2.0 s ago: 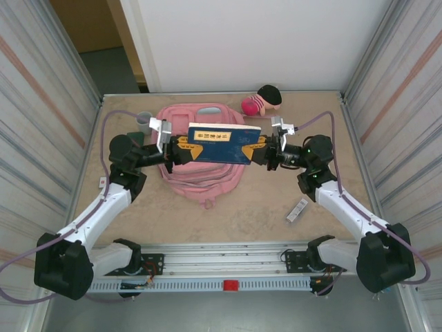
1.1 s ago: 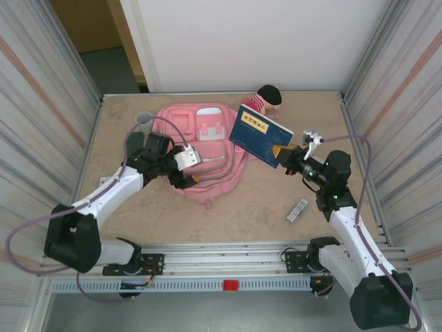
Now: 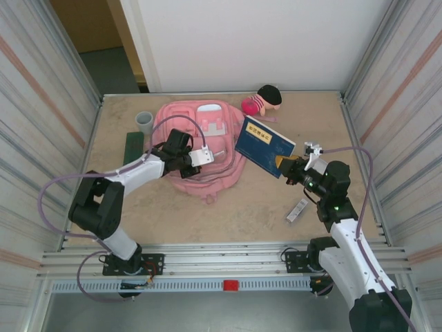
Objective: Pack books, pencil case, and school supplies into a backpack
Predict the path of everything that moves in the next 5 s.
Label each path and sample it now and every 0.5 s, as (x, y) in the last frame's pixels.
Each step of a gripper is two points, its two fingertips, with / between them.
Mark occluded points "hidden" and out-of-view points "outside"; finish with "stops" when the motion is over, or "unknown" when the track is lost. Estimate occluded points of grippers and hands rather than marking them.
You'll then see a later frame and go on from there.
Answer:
dark blue book: (265, 146) (277, 154) (264, 166) (231, 165) (220, 154) hidden hidden hidden hidden hidden hidden
pink backpack: (200, 148) (207, 158) (210, 160) (208, 160) stops
robot's left gripper: (201, 163)/(201, 163) (209, 153)/(210, 153) (207, 136)/(208, 136) (208, 135)/(208, 135) (210, 133)/(210, 133) (208, 131)/(209, 131) (208, 134)/(208, 134) (225, 172)/(227, 174) (211, 153)/(224, 161) (163, 157)/(178, 155) (158, 167)/(171, 161)
robot's right gripper: (277, 157)/(278, 157) (297, 160)/(299, 161) (273, 178)/(274, 180) (238, 172)/(239, 173) (221, 154)/(222, 155) (216, 156)/(221, 165) (241, 160)/(249, 172) (259, 161)/(272, 167) (233, 172)/(250, 163) (216, 210)/(216, 189) (218, 209)/(216, 190)

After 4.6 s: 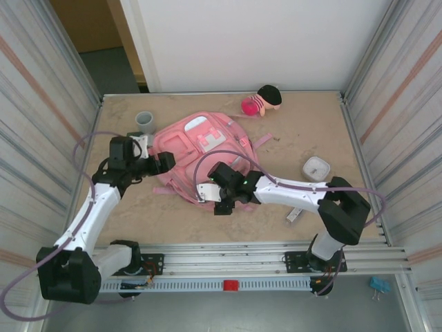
pink backpack: (205, 160) (205, 160) (205, 160) (206, 156) (209, 141) (209, 142) (209, 142) (208, 141) (208, 142) (210, 145) (211, 148)
robot's left gripper: (160, 162)/(175, 158) (159, 167)/(172, 161) (159, 166)/(172, 160) (162, 168)/(173, 162) (170, 170)/(179, 170) (179, 174)/(188, 176) (188, 170)/(189, 171) (198, 173)/(198, 173) (215, 176)/(215, 176) (202, 162)/(211, 182) (198, 163)/(206, 184)
robot's right gripper: (216, 209)/(215, 188) (219, 209)/(218, 189) (225, 211)/(224, 193) (227, 194)/(227, 192) (235, 161)/(236, 159) (234, 163)/(235, 161) (234, 162)/(235, 161) (233, 161)/(233, 159) (228, 165)/(228, 163) (229, 173)/(230, 171) (230, 178)/(230, 177)

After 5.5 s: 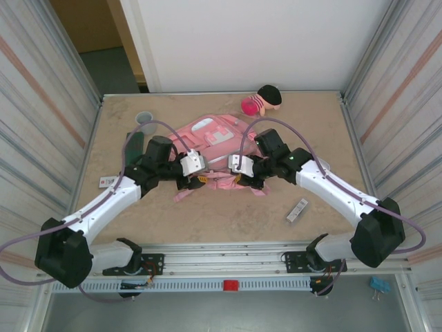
pink backpack: (213, 151) (216, 153) (219, 154) (222, 154) (221, 154) (219, 154) (213, 157) (209, 162) (214, 163) stops
robot's left gripper: (205, 165)/(208, 179) (213, 179)/(214, 180) (219, 179)/(219, 180) (223, 176)/(223, 177) (222, 175)/(222, 176) (218, 176)/(218, 177) (199, 168)/(211, 175) (178, 185)/(192, 180) (173, 155)/(186, 148) (173, 193)/(182, 182) (188, 193)/(189, 192)
robot's right gripper: (234, 180)/(234, 179) (240, 179)/(240, 174) (232, 177)/(243, 168) (229, 183)/(240, 183) (232, 179)/(234, 179) (247, 176)/(248, 176) (245, 186)/(246, 186) (231, 203)/(232, 203) (206, 208)/(207, 207) (198, 205)/(199, 205) (197, 204)/(198, 204)

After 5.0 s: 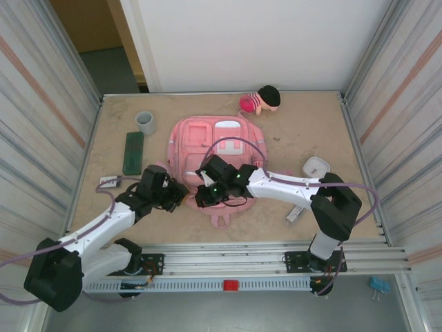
pink backpack: (217, 164) (209, 161) (209, 162) (209, 162) (209, 160) (209, 158) (210, 160) (211, 172) stops
robot's left gripper: (189, 193)/(189, 192) (176, 186)/(176, 186) (169, 179)/(182, 179) (208, 175)/(214, 191) (218, 187)/(218, 188) (209, 179)/(209, 180) (208, 180)/(208, 180) (204, 165)/(207, 185) (211, 174)/(213, 196) (215, 175)/(217, 197) (217, 190)/(217, 191)
robot's right gripper: (197, 204)/(198, 204) (224, 194)/(225, 193) (227, 194)/(227, 194) (226, 194)/(227, 194) (229, 188)/(230, 188) (251, 171)/(251, 172) (259, 163)/(260, 163) (261, 150)/(270, 152) (255, 167)/(265, 168) (253, 168)/(263, 169) (251, 168)/(263, 169)

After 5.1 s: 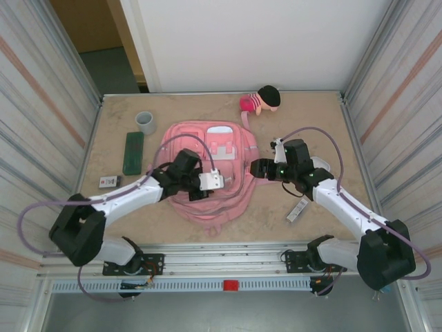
robot's left gripper: (215, 186)/(215, 187) (204, 177)/(205, 178) (203, 175)/(203, 176) (202, 174)/(203, 175) (202, 172)/(203, 173) (202, 172)/(202, 173) (201, 172)/(202, 173) (200, 177)/(200, 178) stops
robot's right gripper: (250, 168)/(262, 169) (239, 152)/(251, 152) (229, 156)/(238, 157) (234, 166)/(239, 166) (233, 162)/(236, 162) (233, 160)/(235, 160) (232, 157)/(233, 158) (232, 160)/(234, 159) (233, 166)/(235, 166) (229, 168)/(234, 169) (231, 162)/(233, 164)

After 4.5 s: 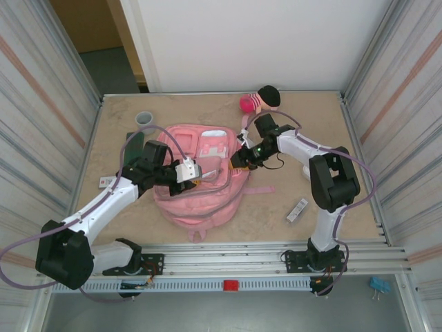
robot's right gripper: (229, 168)/(233, 169) (231, 162)/(233, 163) (226, 155)/(229, 160) (229, 156)/(230, 159) (229, 157)/(230, 159) (230, 171)/(232, 171) (238, 181)/(246, 179) (232, 168)/(241, 168) (226, 177)/(232, 179) (229, 164)/(232, 169) (228, 161)/(229, 163)

